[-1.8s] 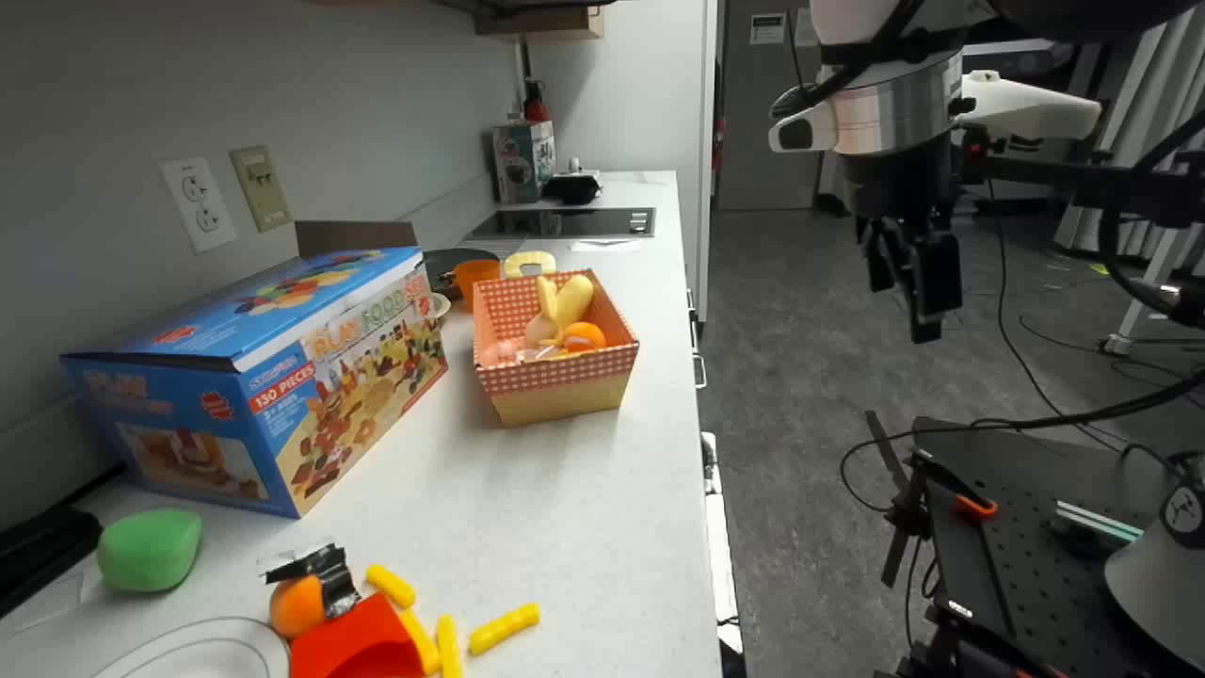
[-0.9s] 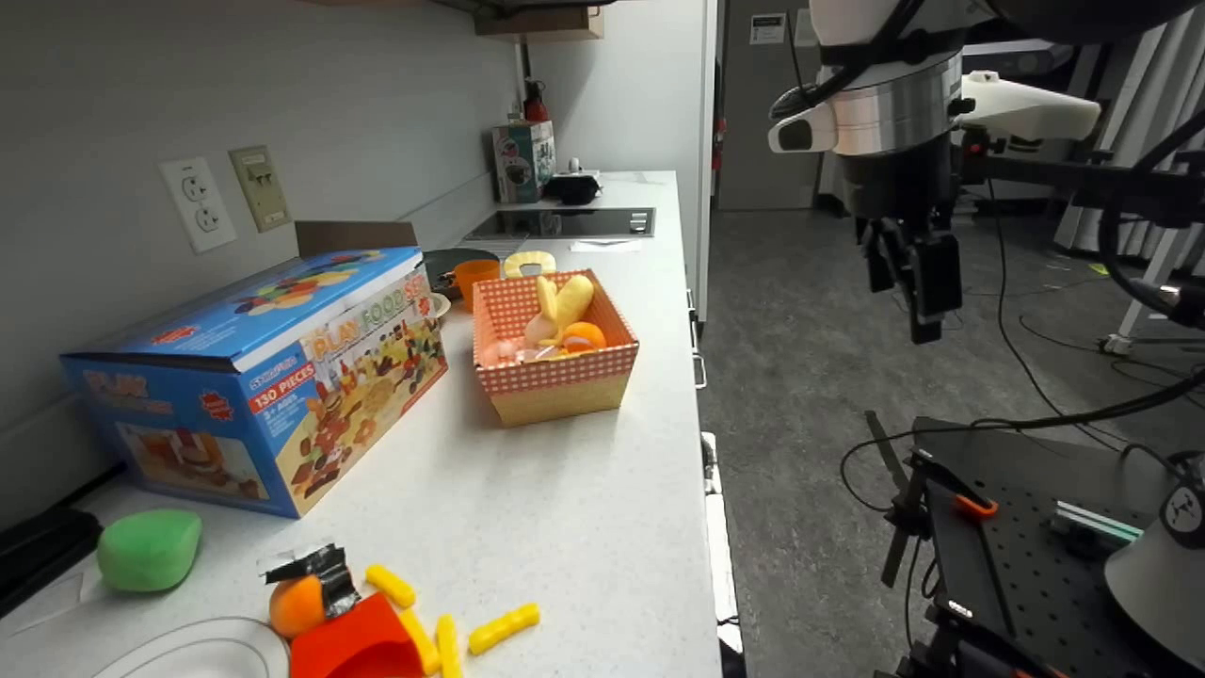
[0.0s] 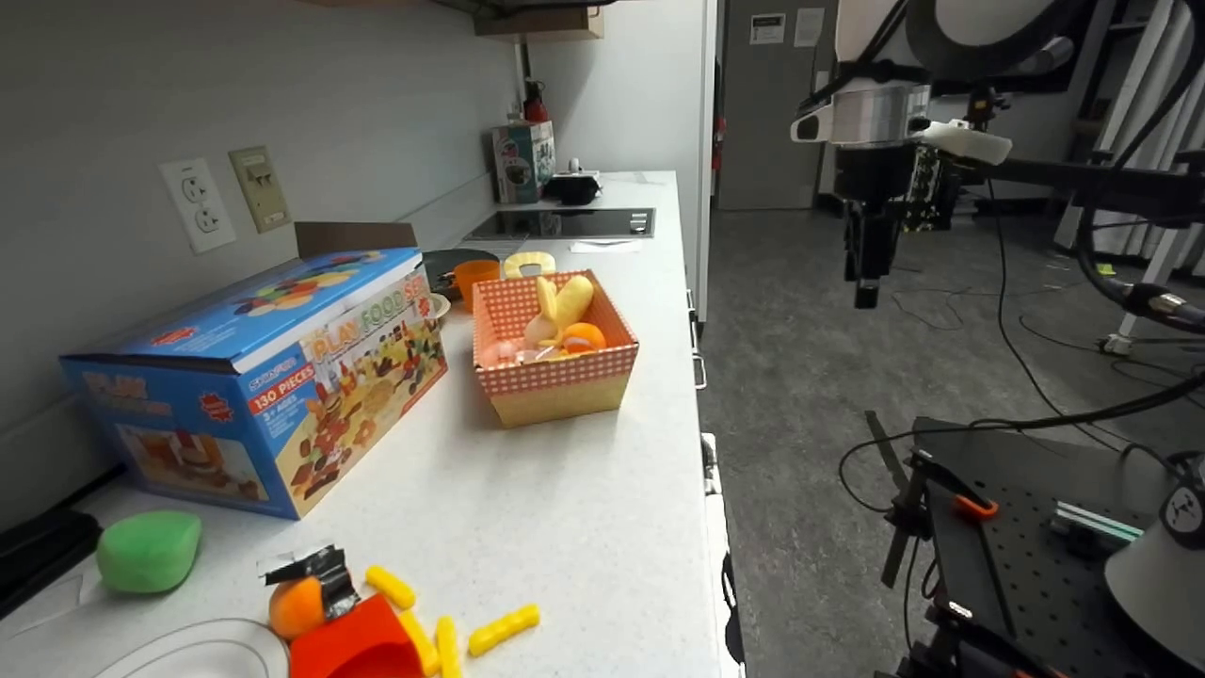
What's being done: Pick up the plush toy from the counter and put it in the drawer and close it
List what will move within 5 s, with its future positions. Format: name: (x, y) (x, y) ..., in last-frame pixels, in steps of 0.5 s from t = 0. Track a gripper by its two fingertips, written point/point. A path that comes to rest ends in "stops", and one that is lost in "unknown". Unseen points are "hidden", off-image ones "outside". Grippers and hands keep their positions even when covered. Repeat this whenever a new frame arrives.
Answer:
gripper: (853, 278)/(863, 304) (841, 270)/(844, 294) (817, 273)/(813, 300) (758, 283)/(744, 309) (733, 319)/(716, 342) (732, 316)/(714, 339) (752, 323)/(729, 343) (735, 355)/(706, 366) (732, 367)/(700, 371) (737, 363)/(702, 362) (750, 362)/(713, 361)

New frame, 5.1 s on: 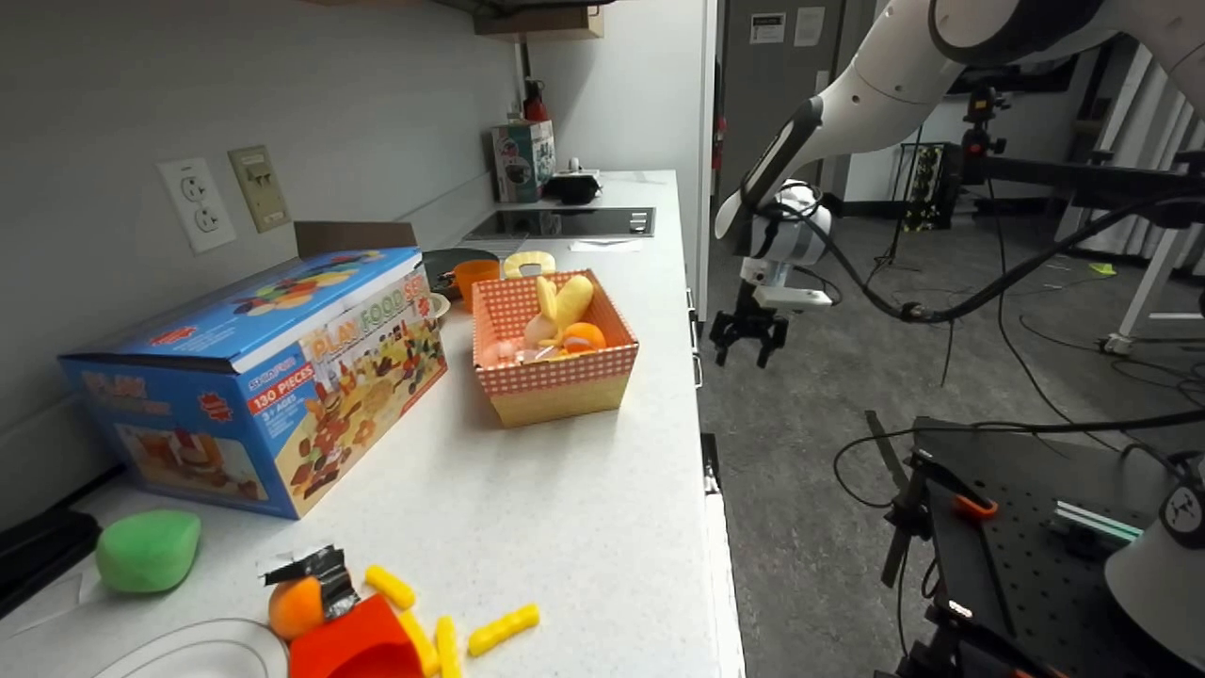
gripper: (761, 365)/(723, 364) (774, 362)/(735, 361) (786, 354)/(746, 349) (758, 382)/(719, 379) (758, 380)/(719, 376) (739, 382)/(698, 370) (731, 378)/(691, 362) (732, 386)/(692, 372) (741, 381)/(701, 371) (767, 381)/(726, 371) (788, 382)/(746, 371)

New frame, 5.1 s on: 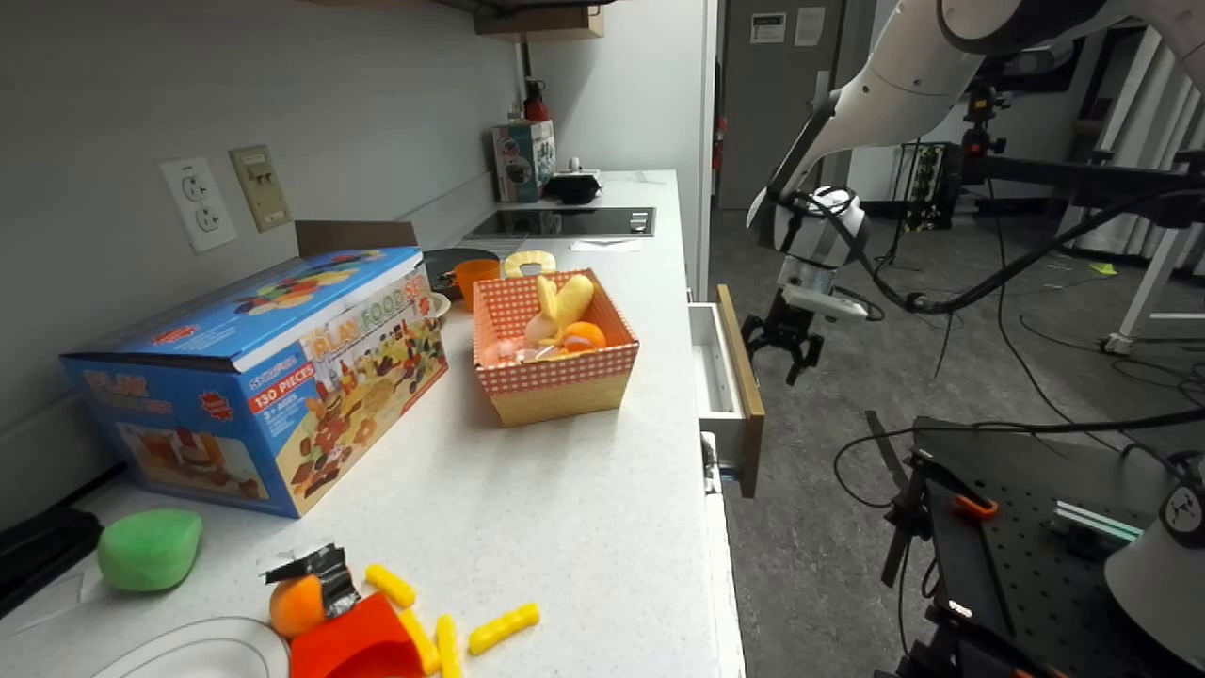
gripper: (790, 382)/(748, 371) (792, 382)/(750, 371) (786, 363)/(747, 353) (782, 346)/(744, 334) (792, 339)/(754, 330) (811, 337)/(774, 330) (799, 338)/(768, 332) (804, 342)/(773, 336) (793, 316)/(764, 312) (759, 287)/(742, 292) (749, 288)/(737, 296)

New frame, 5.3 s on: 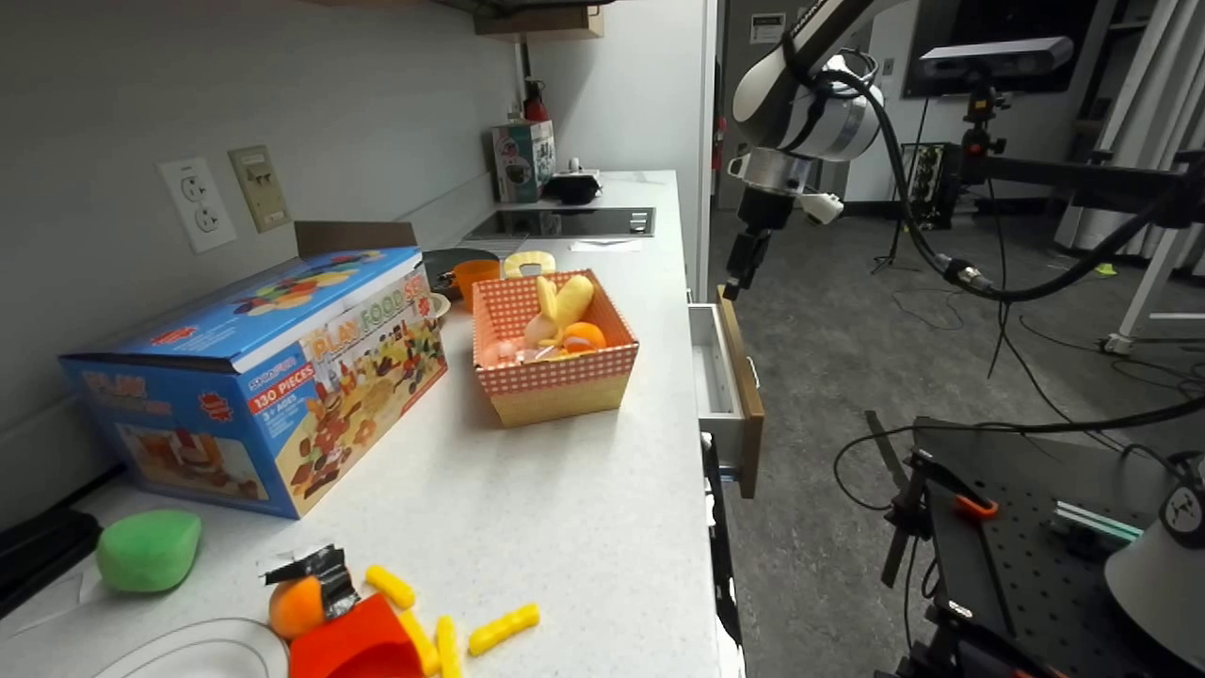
white drawer with wooden front: (716, 384) (716, 384) (716, 384) (717, 384) (727, 385) (751, 386) (776, 387) (789, 388) stops
gripper: (743, 287)/(730, 298) (721, 302)/(712, 323) (723, 325)/(719, 350) (715, 336)/(715, 363) (727, 337)/(726, 365) (785, 336)/(782, 365) (820, 337)/(813, 364) (816, 336)/(809, 363) (791, 320)/(786, 347) (767, 289)/(766, 315) (727, 252)/(730, 278)

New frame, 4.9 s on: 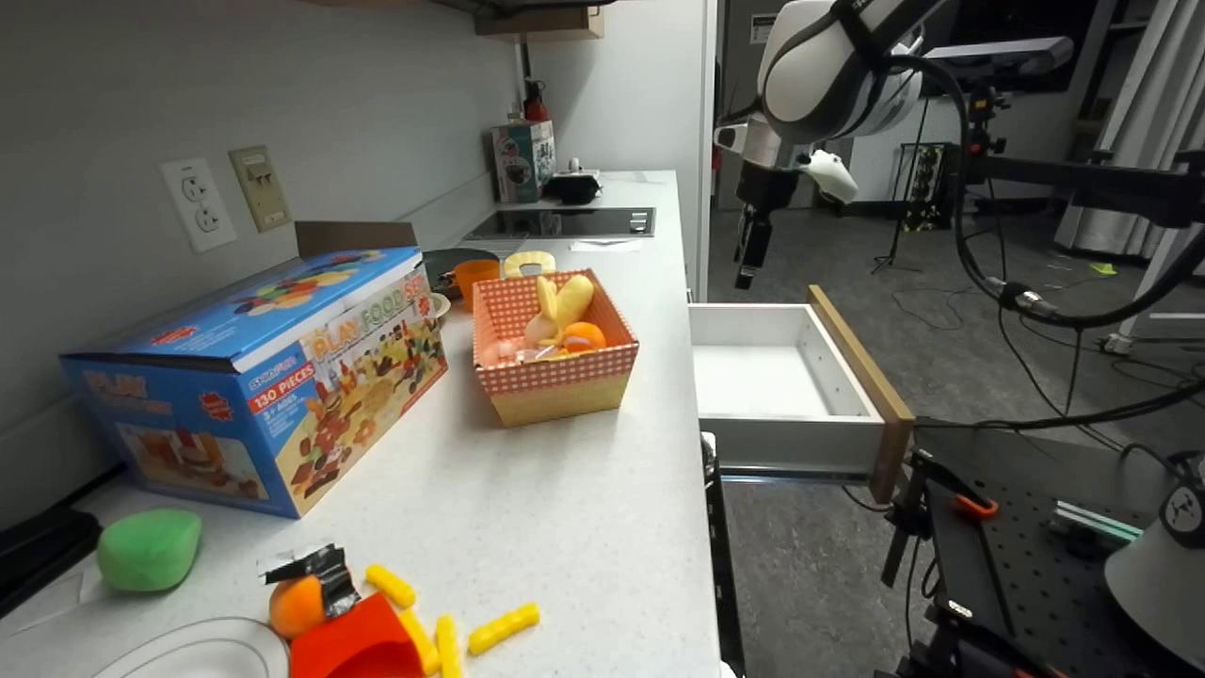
yellow plush banana: (559, 309) (559, 309) (559, 309) (559, 309) (559, 309) (559, 309) (559, 309) (558, 310) (547, 280) (570, 246) (648, 253)
gripper: (740, 261)/(742, 287) (686, 229)/(693, 256) (667, 222)/(675, 248) (651, 201)/(653, 229) (603, 211)/(605, 242) (564, 242)/(567, 274) (560, 268)/(562, 300) (571, 289)/(572, 315) (565, 286)/(565, 295) (580, 227)/(579, 231) (670, 247)/(669, 251)

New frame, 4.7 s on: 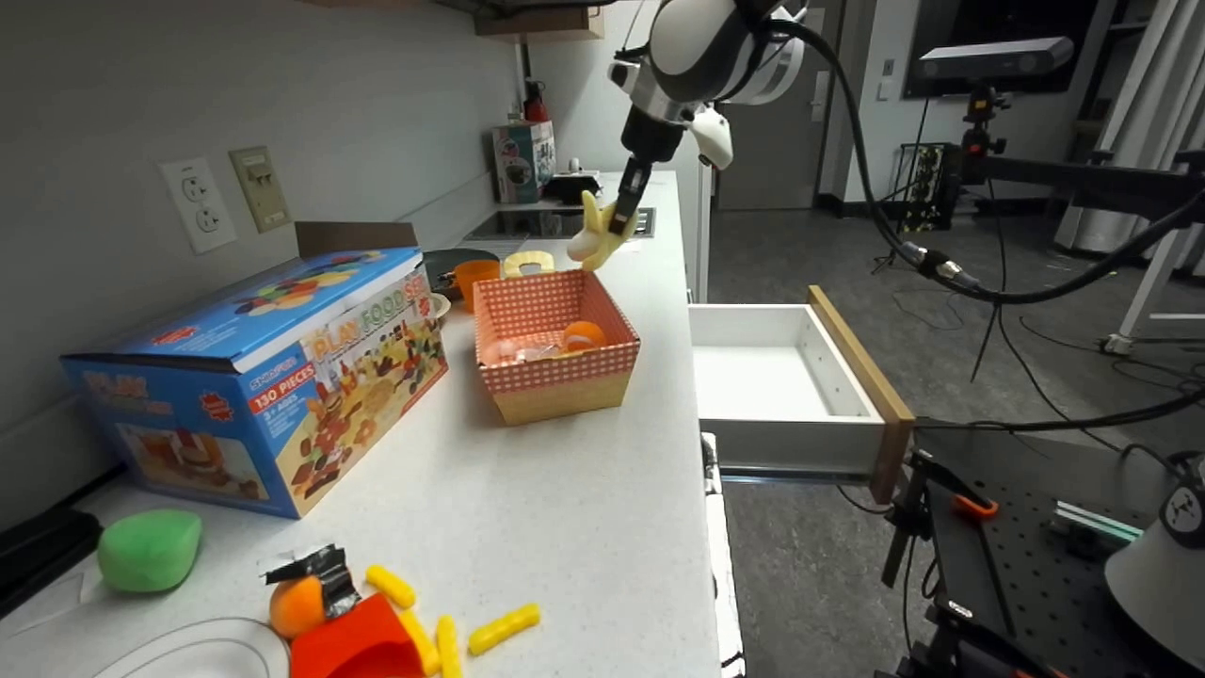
yellow plush banana: (601, 232) (689, 272) (738, 303) (752, 311) (734, 390) (732, 403) stops
gripper: (618, 226)/(618, 230) (706, 265)/(705, 269) (752, 291)/(752, 296) (771, 282)/(770, 298) (771, 247)/(768, 278) (771, 244)/(767, 274) (771, 244)/(767, 274) (785, 262)/(784, 294) (830, 296)/(833, 329) (868, 311)/(874, 345) (883, 331)/(891, 366)

